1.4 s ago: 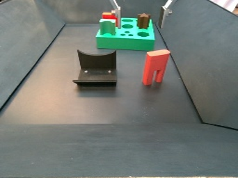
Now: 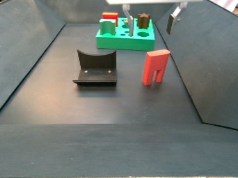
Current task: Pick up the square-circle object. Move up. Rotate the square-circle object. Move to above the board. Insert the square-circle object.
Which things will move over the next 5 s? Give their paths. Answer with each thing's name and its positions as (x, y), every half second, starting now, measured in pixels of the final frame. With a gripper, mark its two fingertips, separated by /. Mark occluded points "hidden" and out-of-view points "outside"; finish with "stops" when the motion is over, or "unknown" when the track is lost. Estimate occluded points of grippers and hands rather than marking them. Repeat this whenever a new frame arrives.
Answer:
red two-pronged square-circle piece: (155, 66) (155, 66) (155, 66) (155, 66) (155, 66) (155, 66) (155, 66) (156, 66) (157, 66) (158, 64) (158, 53)
gripper: (133, 35)/(166, 34) (137, 42)/(167, 40) (138, 47)/(167, 43) (138, 51)/(166, 47) (139, 55)/(166, 49) (140, 58)/(167, 53) (141, 63)/(167, 57) (148, 64)/(160, 61) (149, 63)/(160, 61) (151, 64)/(162, 62) (153, 51)/(165, 48)

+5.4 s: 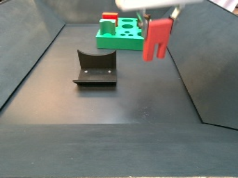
red two-pronged square-circle piece: (157, 38) (156, 12) (156, 9) (155, 6) stops
gripper: (150, 34)/(162, 32) (148, 9)/(162, 8) (149, 1)/outside (148, 1)/(164, 2) (149, 0)/(163, 2) outside/(162, 3) outside/(160, 3) outside/(157, 3) outside/(154, 3) outside/(152, 3) outside/(149, 2)

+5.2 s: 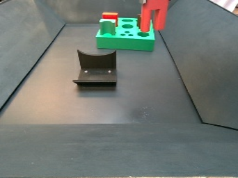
red two-pronged square-circle piece: (155, 5) (154, 10) (154, 19) (152, 35) (149, 51) (148, 55) (148, 56) (148, 58) stops
gripper: (162, 0)/(149, 2) (163, 1)/(148, 1) (162, 12)/(147, 13) (158, 34)/(144, 34) (155, 48)/(142, 48) (153, 56)/(141, 56) (160, 51)/(133, 51) (165, 35)/(136, 35) (163, 34)/(137, 38) (160, 32)/(141, 40) (156, 31)/(145, 41)

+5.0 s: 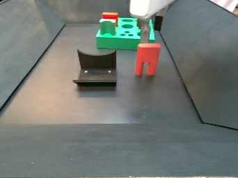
red two-pronged square-circle piece: (148, 58) (148, 58) (148, 58) (148, 58) (148, 58) (148, 58) (148, 58) (148, 58) (149, 58) (154, 47) (159, 31)
gripper: (156, 31)/(145, 41) (151, 30)/(150, 42) (146, 30)/(156, 43) (142, 30)/(161, 42) (138, 32)/(164, 40) (136, 33)/(166, 38) (136, 35)/(166, 36) (136, 47)/(164, 47) (140, 60)/(156, 60) (146, 49)/(158, 50) (152, 32)/(165, 33)

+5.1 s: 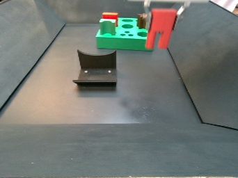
red two-pronged square-circle piece: (161, 28) (167, 4) hidden hidden hidden hidden hidden hidden (148, 1) (148, 5) (147, 7)
gripper: (154, 28)/(167, 28) (160, 4)/(174, 5) outside outside outside outside outside outside outside (143, 4)/(151, 3) (142, 8)/(150, 7)

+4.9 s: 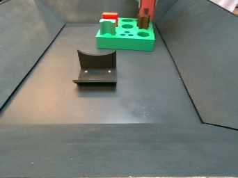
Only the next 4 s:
red two-pronged square-circle piece: (147, 7) (146, 8) (144, 9) (144, 9) (143, 9) (144, 9) (144, 9) (145, 13) (149, 15)
green board with shaped holes: (126, 35) (126, 35) (126, 35) (126, 35) (126, 35) (126, 35) (126, 35) (127, 35) (132, 34)
brown star peg: (143, 21) (143, 21) (143, 21) (143, 21) (143, 21) (143, 21) (143, 21) (145, 21) (149, 21)
green arch peg: (108, 27) (108, 27) (108, 27) (108, 27) (108, 27) (108, 27) (108, 27) (109, 27) (113, 26)
red rectangular peg: (110, 19) (110, 19) (110, 19) (110, 19) (110, 19) (110, 19) (110, 19) (112, 19) (116, 19)
gripper: (143, 7)/(151, 7) (141, 8)/(149, 8) (139, 8)/(147, 8) (138, 9)/(146, 9) (139, 9)/(146, 9) (140, 9)/(148, 9) (140, 9)/(148, 9) (140, 13)/(148, 13) (144, 15)/(152, 16)

